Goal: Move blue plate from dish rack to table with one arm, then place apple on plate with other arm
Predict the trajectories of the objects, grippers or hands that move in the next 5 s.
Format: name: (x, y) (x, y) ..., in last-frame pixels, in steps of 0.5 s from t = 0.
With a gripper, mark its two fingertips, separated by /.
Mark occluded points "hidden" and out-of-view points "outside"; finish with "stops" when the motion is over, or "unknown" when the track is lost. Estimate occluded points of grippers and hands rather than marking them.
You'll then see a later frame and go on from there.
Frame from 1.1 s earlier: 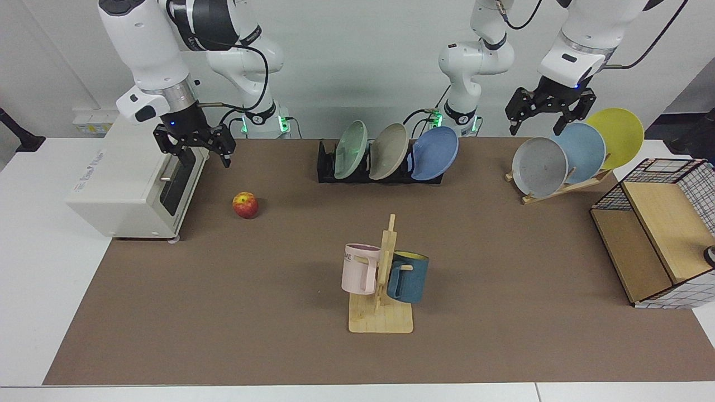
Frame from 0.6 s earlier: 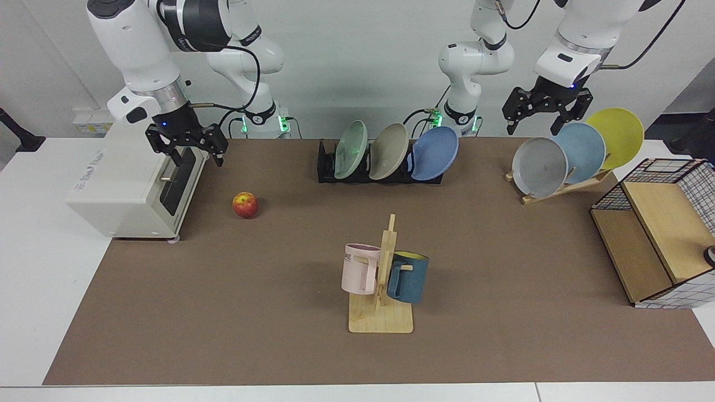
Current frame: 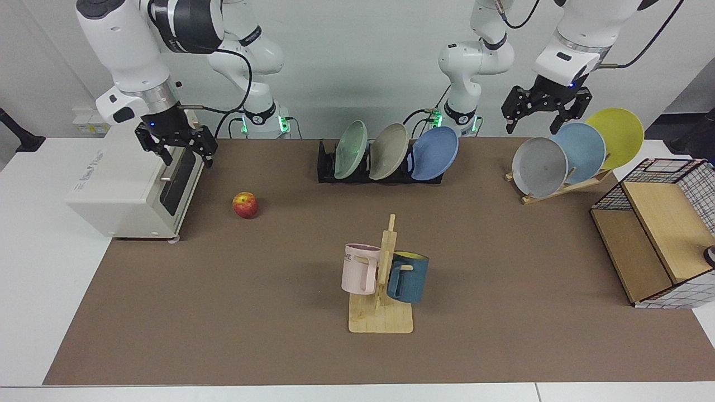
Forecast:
blue plate: (433, 153) (433, 153) (433, 153) (433, 153) (434, 153) (435, 153) (439, 145) (447, 133) (448, 163) (420, 207) (399, 222)
red apple: (245, 204) (245, 204) (245, 204) (245, 204) (244, 204) (238, 203) (218, 188) (224, 193) (249, 194) (259, 193) (278, 190)
left gripper: (166, 163)/(210, 166) (202, 175)/(242, 182) (224, 198)/(259, 200) (229, 203)/(262, 204) (229, 205)/(260, 207) (225, 203)/(253, 207) (204, 184)/(235, 190) (209, 190)/(240, 197) (235, 190)/(265, 199) (245, 188)/(275, 197) (264, 186)/(292, 195)
right gripper: (509, 133)/(554, 133) (489, 133)/(528, 134) (455, 136)/(488, 140) (444, 143)/(474, 146) (444, 146)/(466, 149) (453, 144)/(459, 147) (460, 135)/(465, 139) (477, 124)/(480, 130) (480, 153)/(483, 160) (450, 198)/(451, 206) (428, 215)/(429, 223)

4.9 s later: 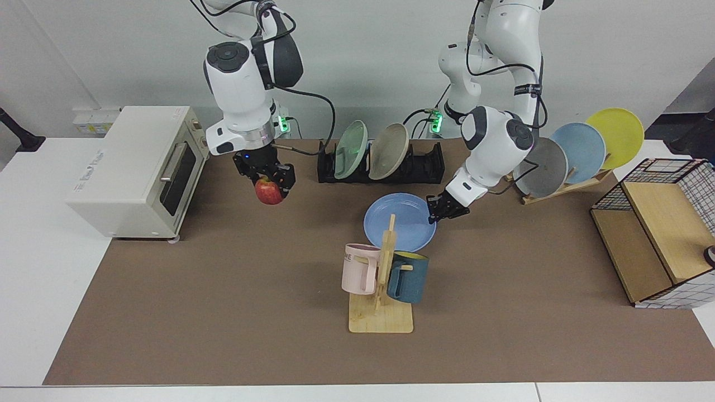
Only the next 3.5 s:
red apple: (269, 191) (303, 189) (328, 200) (350, 200) (368, 201) (379, 212) (385, 223) (400, 238)
left gripper: (255, 186)/(284, 195) (290, 184)/(318, 193) (315, 196)/(343, 204) (338, 195)/(365, 203) (354, 198)/(381, 203) (365, 210)/(393, 212) (364, 210)/(398, 215) (352, 212)/(387, 218)
right gripper: (429, 216)/(430, 223) (424, 214)/(425, 222) (420, 218)/(428, 224) (432, 215)/(449, 219) (480, 164)/(508, 166) (506, 152)/(549, 154) (514, 151)/(556, 153) (523, 150)/(564, 151)

